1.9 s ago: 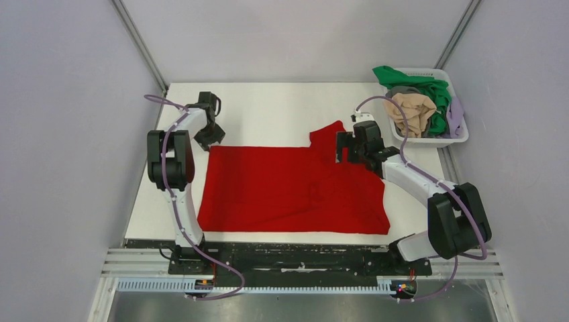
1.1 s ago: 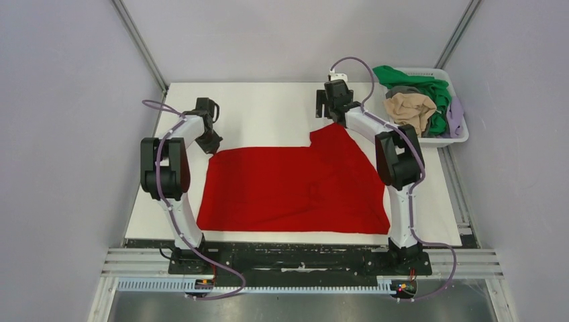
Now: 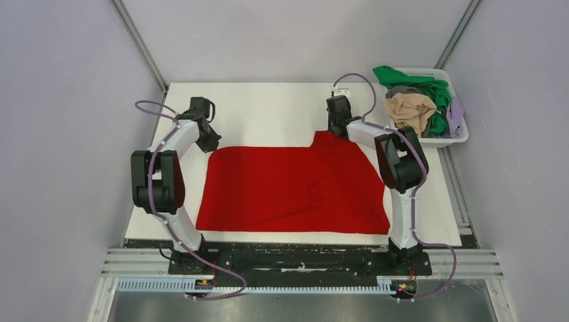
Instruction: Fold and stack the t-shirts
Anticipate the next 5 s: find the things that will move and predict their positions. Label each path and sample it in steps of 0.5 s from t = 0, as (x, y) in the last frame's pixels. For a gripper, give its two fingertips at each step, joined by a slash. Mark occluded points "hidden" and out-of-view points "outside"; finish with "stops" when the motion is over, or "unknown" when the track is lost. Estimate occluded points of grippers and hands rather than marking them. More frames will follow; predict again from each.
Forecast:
red t-shirt: (295, 186) (295, 186) (294, 194) (293, 200) (293, 201) (293, 201) (293, 200) (291, 183) (294, 168) stops
robot's left gripper: (214, 149)/(214, 149) (212, 154)/(212, 154) (209, 164)/(209, 164) (205, 178)/(205, 178) (202, 186)/(206, 182) (194, 183)/(211, 165) (221, 189)/(237, 173) (222, 189)/(237, 173) (248, 199)/(265, 185) (290, 212)/(311, 206) (284, 219)/(305, 217)
robot's right gripper: (337, 125)/(337, 125) (342, 128)/(342, 128) (348, 148)/(348, 148) (351, 170)/(351, 170) (346, 193)/(352, 192) (337, 210)/(358, 198) (330, 209)/(352, 205) (328, 171)/(348, 172) (312, 114)/(330, 116) (282, 106)/(298, 105) (281, 95)/(299, 93)

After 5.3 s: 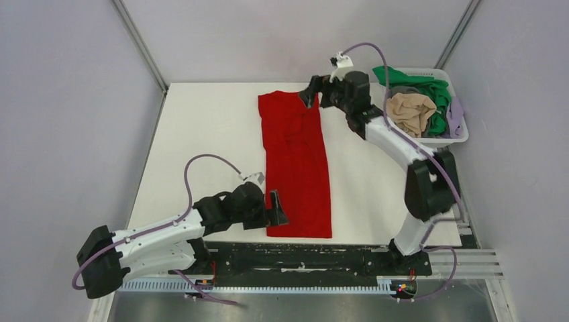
red t-shirt: (295, 165) (295, 165) (295, 165) (295, 164) (295, 157) (294, 150) (293, 142) (293, 139) stops
robot's left gripper: (266, 223)/(288, 220) (264, 234)/(274, 233) (274, 230)/(276, 230) (276, 231)/(276, 231) (277, 232)/(277, 232) (287, 201)/(287, 201) (278, 167)/(278, 167) (275, 152)/(275, 152) (263, 140)/(281, 130) (257, 158)/(276, 148) (260, 180)/(274, 174)
robot's right gripper: (300, 95)/(321, 90) (323, 187)/(343, 182) (325, 231)/(340, 221) (325, 237)/(331, 231) (329, 232)/(329, 231) (318, 197)/(318, 197) (316, 161)/(316, 161) (314, 145)/(315, 145) (307, 130)/(322, 128) (316, 150)/(335, 147) (320, 174)/(337, 171)

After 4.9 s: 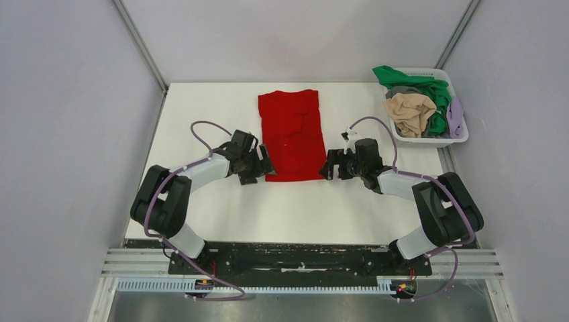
red t-shirt: (293, 136) (293, 136) (292, 137) (291, 149) (284, 170) (284, 156) (284, 153) stops
robot's left gripper: (258, 180)/(276, 172) (268, 177)/(273, 174) (271, 176)/(271, 176) (266, 190)/(266, 190) (256, 204)/(256, 204) (254, 169)/(254, 169) (255, 141)/(255, 141) (258, 136)/(258, 136) (245, 128)/(263, 116) (246, 133)/(266, 126) (253, 145)/(268, 142)
robot's right gripper: (319, 172)/(337, 169) (321, 174)/(333, 173) (320, 176)/(326, 175) (322, 191)/(323, 191) (318, 207)/(319, 207) (313, 165)/(313, 165) (316, 141)/(316, 141) (314, 136)/(314, 136) (305, 120)/(323, 117) (315, 136)/(334, 133) (326, 152)/(348, 148)

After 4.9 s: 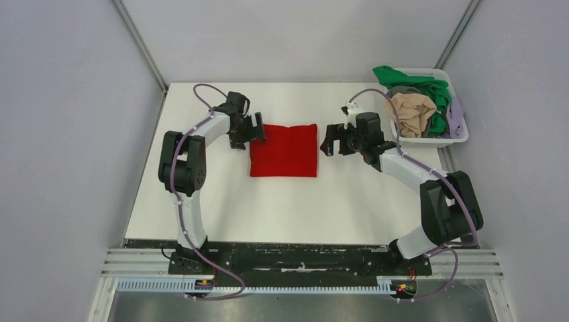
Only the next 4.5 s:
red t-shirt: (284, 151) (280, 149) (235, 126) (223, 120) (210, 114) (201, 109) stops
robot's left gripper: (247, 148)/(267, 142) (260, 140)/(260, 140) (221, 117)/(221, 117) (183, 101)/(184, 101) (169, 93)/(189, 88) (210, 84)/(227, 75) (227, 92)/(238, 80) (225, 86)/(236, 73) (249, 115)/(268, 107) (229, 169)/(250, 164)
robot's right gripper: (322, 147)/(342, 143) (330, 153)/(351, 150) (334, 148)/(357, 145) (337, 150)/(360, 147) (339, 147)/(362, 144) (341, 150)/(364, 147) (342, 150)/(366, 147) (345, 149)/(369, 146) (351, 162)/(376, 161) (353, 174)/(378, 173)

